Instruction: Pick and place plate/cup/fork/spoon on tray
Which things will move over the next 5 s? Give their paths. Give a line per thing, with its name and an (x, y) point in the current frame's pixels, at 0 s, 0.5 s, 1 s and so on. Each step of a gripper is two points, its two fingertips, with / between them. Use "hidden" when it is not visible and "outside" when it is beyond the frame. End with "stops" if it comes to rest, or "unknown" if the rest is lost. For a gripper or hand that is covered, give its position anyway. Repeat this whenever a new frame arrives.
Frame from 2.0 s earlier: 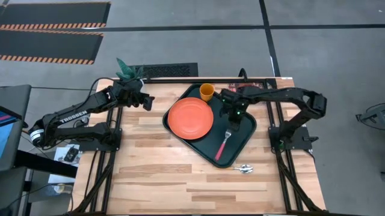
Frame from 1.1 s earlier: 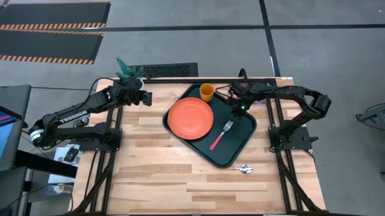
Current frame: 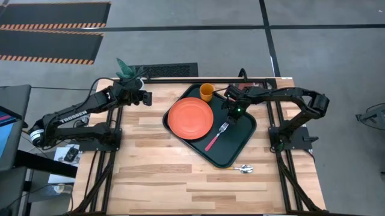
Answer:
spoon with orange handle: (236, 169) (236, 169) (236, 169) (236, 169) (236, 169) (236, 169) (236, 169) (235, 169) (233, 168) (233, 157) (232, 147)
robot's right gripper: (226, 122)/(226, 122) (225, 124)/(225, 123) (224, 123)/(225, 122) (224, 123)/(225, 121) (239, 133)/(241, 131) (250, 162)/(258, 161) (249, 166)/(257, 166) (246, 169)/(252, 169) (249, 172)/(250, 172) (249, 171)/(249, 171) (247, 140)/(247, 140)

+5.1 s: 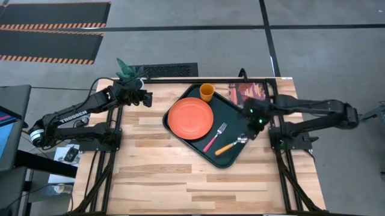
spoon with orange handle: (232, 145) (233, 145) (226, 143) (223, 144) stops
robot's right gripper: (246, 136)/(246, 136) (242, 133)/(242, 133) (235, 131)/(235, 131) (232, 131)/(232, 131) (232, 131)/(232, 130) (231, 130)/(231, 130) (231, 130)/(231, 129) (229, 130)/(230, 129) (229, 131)/(230, 129) (229, 131)/(231, 128) (227, 112)/(229, 109)

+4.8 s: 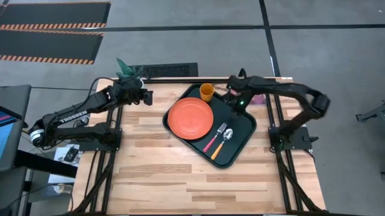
robot's left gripper: (147, 90)/(152, 92) (149, 86)/(154, 87) (153, 80)/(155, 84) (147, 95)/(148, 98) (143, 98)/(144, 100) (145, 103)/(146, 106) stops
robot's right gripper: (228, 123)/(230, 120) (230, 108)/(230, 104) (248, 107)/(246, 103) (247, 119)/(245, 114) (247, 116)/(246, 110) (245, 115)/(244, 110) (240, 120)/(240, 115) stops

